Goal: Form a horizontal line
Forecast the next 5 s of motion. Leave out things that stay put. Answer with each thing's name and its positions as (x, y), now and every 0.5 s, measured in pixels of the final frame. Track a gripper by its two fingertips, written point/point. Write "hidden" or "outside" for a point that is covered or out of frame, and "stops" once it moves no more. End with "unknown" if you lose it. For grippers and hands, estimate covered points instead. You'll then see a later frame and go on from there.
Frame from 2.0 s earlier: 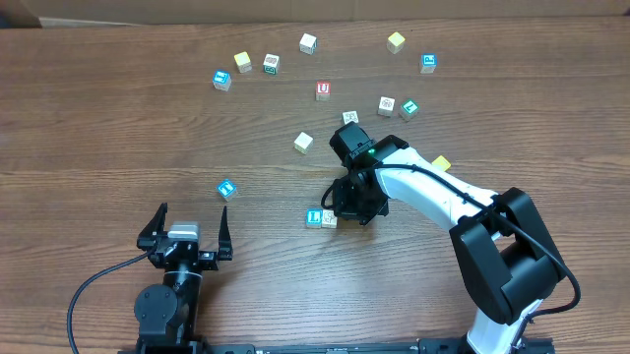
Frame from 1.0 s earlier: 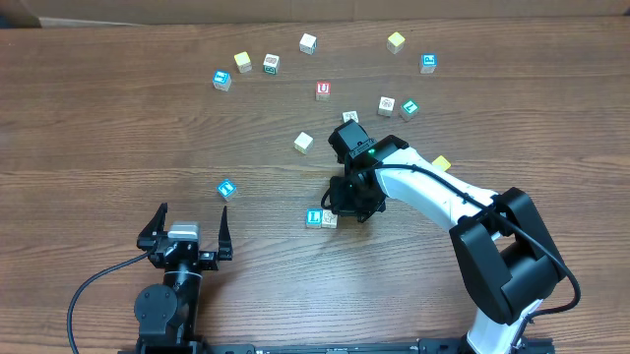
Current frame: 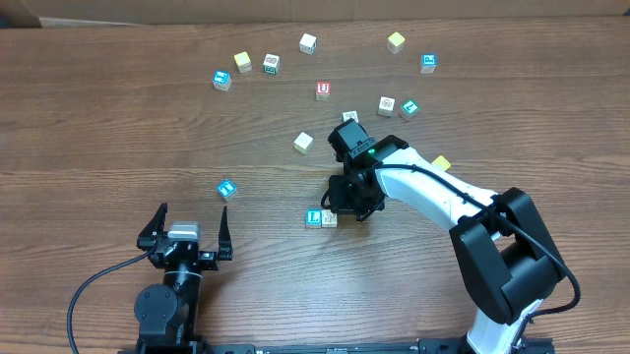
robot's right gripper: (341, 210)/(341, 210) (340, 208)/(340, 208) (346, 215)/(346, 215) (343, 217)/(343, 217) (343, 217)/(343, 217) (340, 218)/(340, 218) (341, 218)/(341, 218) (380, 187)/(380, 187) (437, 127)/(476, 144) (487, 129)/(527, 153) (487, 129)/(528, 153)

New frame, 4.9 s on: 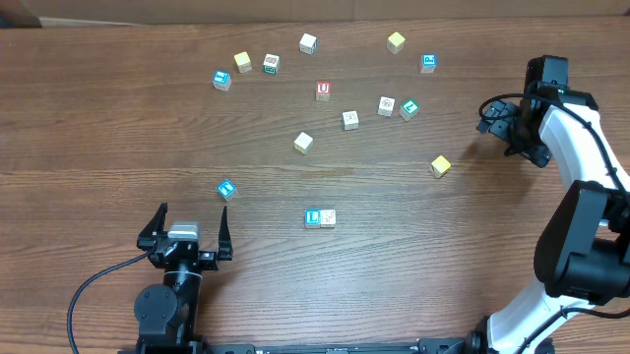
robot's left gripper: (167, 205)/(222, 210) (162, 202)/(218, 206) (143, 188)/(208, 192) (191, 159)/(234, 158) (211, 188)/(234, 182) (207, 189)/(227, 182) (219, 193)/(231, 188) (219, 192)/(232, 187) (210, 174)/(229, 169) (207, 170)/(237, 165) (214, 181)/(248, 178)

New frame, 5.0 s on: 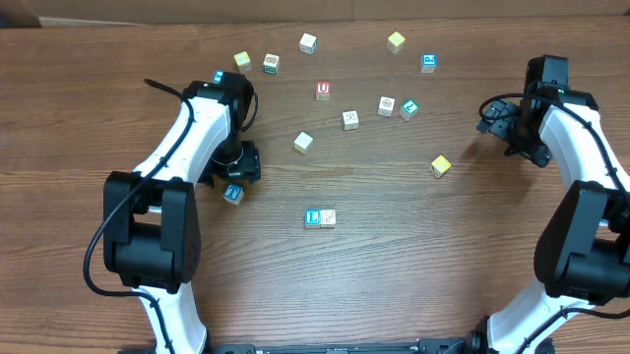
robot's left gripper: (214, 181)/(248, 178) (221, 178)/(254, 177) (220, 179)/(254, 178) (219, 192)/(252, 191) (212, 174)/(251, 172) (211, 180)/(250, 181) (223, 191)/(247, 192) (232, 195)/(249, 196) (232, 187)/(249, 188) (233, 193)/(248, 193) (234, 184)/(248, 184)

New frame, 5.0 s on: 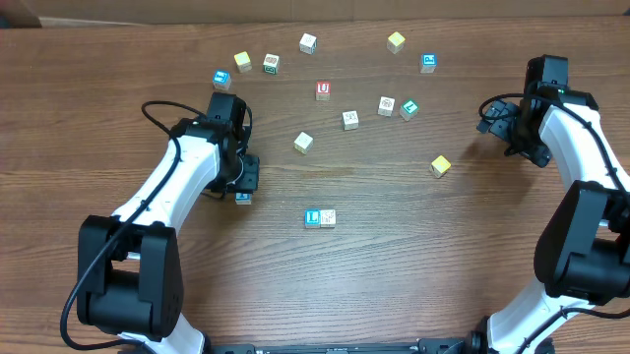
robot's left gripper: (234, 184)/(248, 184) (235, 186)/(247, 186) (236, 187)/(248, 186) (236, 189)/(249, 189) (233, 190)/(248, 190) (232, 190)/(247, 189) (224, 201)/(242, 199) (223, 199)/(241, 197) (226, 198)/(241, 197) (229, 197)/(248, 196) (230, 188)/(248, 188)

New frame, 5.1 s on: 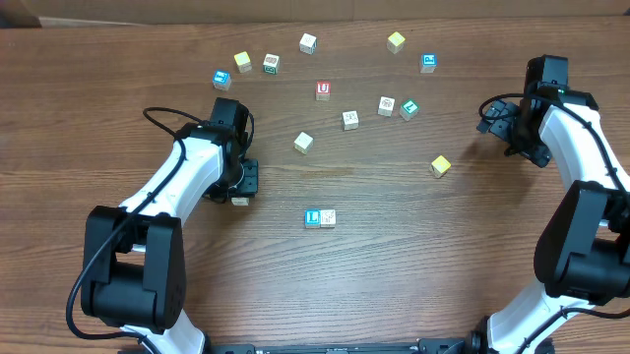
cream block with blue letter face: (240, 197) (240, 197) (251, 199) (266, 202) (275, 204) (282, 206) (287, 207) (291, 207) stops
robot's left gripper: (230, 190)/(247, 189) (230, 191)/(246, 190) (238, 194)/(252, 193) (261, 204)/(276, 203) (269, 204)/(286, 202) (270, 202)/(287, 200) (273, 200)/(286, 199) (281, 204)/(293, 203) (281, 204)/(293, 203) (288, 193)/(292, 193) (292, 187)/(292, 187)

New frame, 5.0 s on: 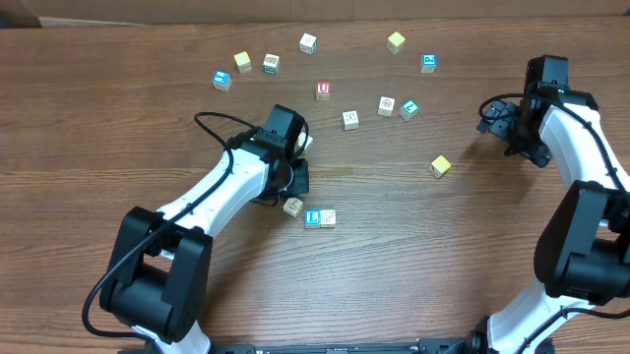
robot's left gripper: (292, 187)/(292, 187) (293, 184)/(293, 184) (299, 185)/(299, 185) (298, 191)/(298, 191) (294, 198)/(294, 198) (296, 178)/(296, 178) (273, 199)/(274, 199) (274, 198)/(275, 198) (276, 201)/(276, 201) (276, 205)/(276, 205) (277, 209)/(277, 209)

